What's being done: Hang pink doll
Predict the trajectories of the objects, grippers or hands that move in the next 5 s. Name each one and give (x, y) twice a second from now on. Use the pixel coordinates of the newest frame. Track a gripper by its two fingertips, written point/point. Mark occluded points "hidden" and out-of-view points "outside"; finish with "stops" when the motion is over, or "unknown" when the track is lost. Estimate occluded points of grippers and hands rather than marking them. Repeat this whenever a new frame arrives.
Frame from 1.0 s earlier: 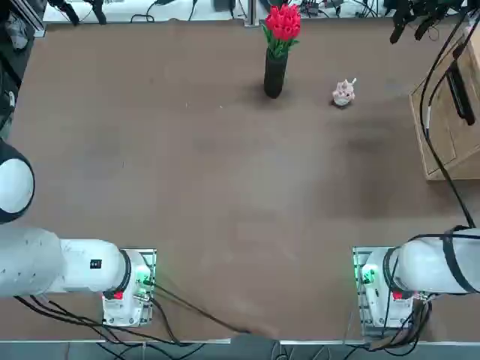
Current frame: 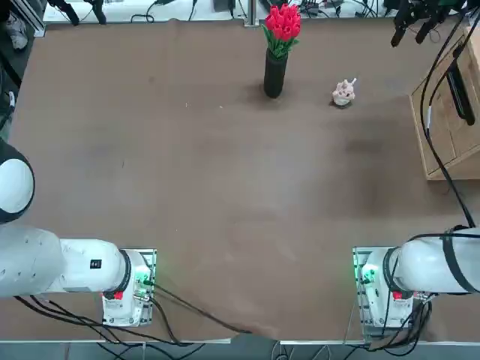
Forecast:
small pink plush doll: (343, 93) (343, 93) (343, 93) (343, 93) (343, 93) (343, 93) (343, 93) (343, 93) (343, 94) (347, 90) (369, 71)
right black gripper: (395, 46)/(419, 43) (379, 53)/(402, 56) (363, 60)/(385, 69) (343, 67)/(358, 82) (339, 73)/(349, 90) (339, 77)/(346, 95) (336, 83)/(342, 100) (334, 89)/(338, 104) (335, 94)/(337, 101) (338, 89)/(339, 96) (358, 70)/(359, 77)

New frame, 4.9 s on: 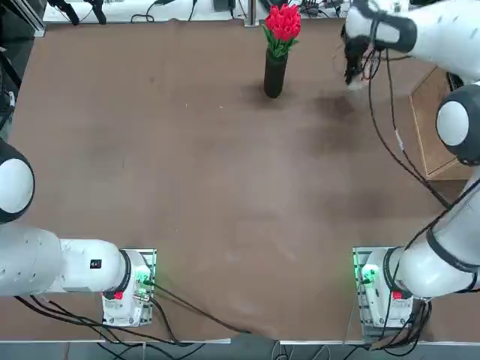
small pink plush doll: (358, 78) (404, 52) (421, 52) (430, 53) (431, 57) (432, 60) (431, 64) stops
right black gripper: (347, 76)/(348, 83) (391, 51)/(392, 58) (408, 48)/(410, 55) (417, 48)/(420, 55) (418, 51)/(421, 58) (419, 55)/(422, 61) (418, 57)/(422, 65) (419, 49)/(428, 67) (408, 40)/(425, 59) (402, 31)/(422, 43) (398, 23)/(420, 27)

